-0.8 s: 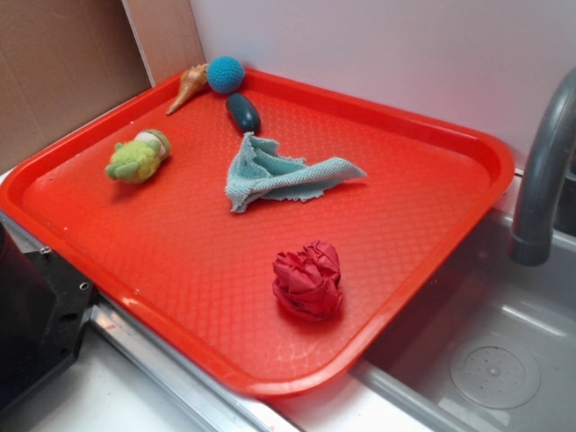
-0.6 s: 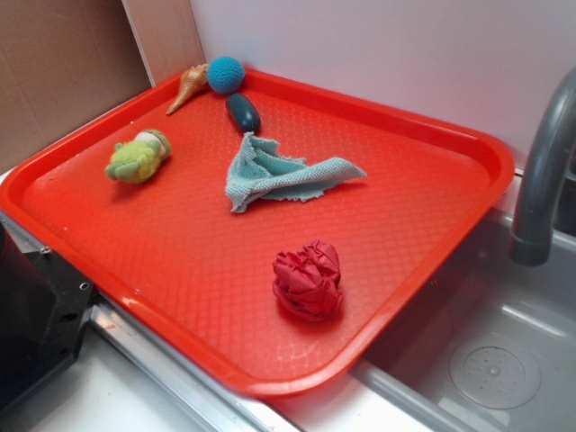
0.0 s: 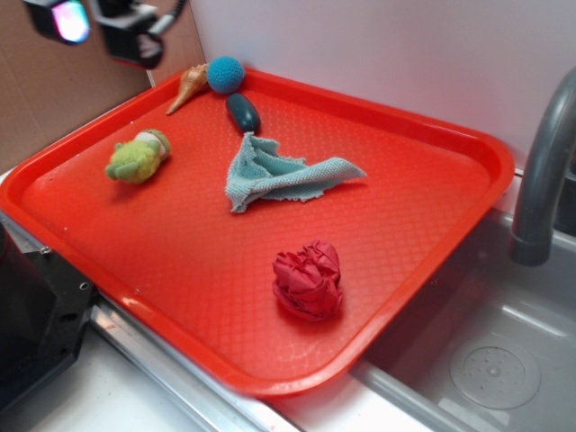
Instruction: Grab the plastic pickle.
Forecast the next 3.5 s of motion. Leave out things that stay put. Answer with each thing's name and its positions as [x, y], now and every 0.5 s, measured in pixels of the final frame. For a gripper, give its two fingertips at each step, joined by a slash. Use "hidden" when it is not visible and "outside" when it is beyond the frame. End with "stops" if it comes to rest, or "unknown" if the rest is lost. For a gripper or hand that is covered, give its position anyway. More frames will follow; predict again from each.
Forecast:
dark green plastic pickle: [242, 112] [243, 112] [245, 112] [238, 113] [221, 91] [190, 35] hidden hidden
robot's right gripper: [84, 35]/[146, 50] [161, 67]/[222, 67] [191, 90]/[248, 85] [206, 109]/[264, 107] [211, 124]/[252, 123] [198, 45]/[234, 48] outside outside

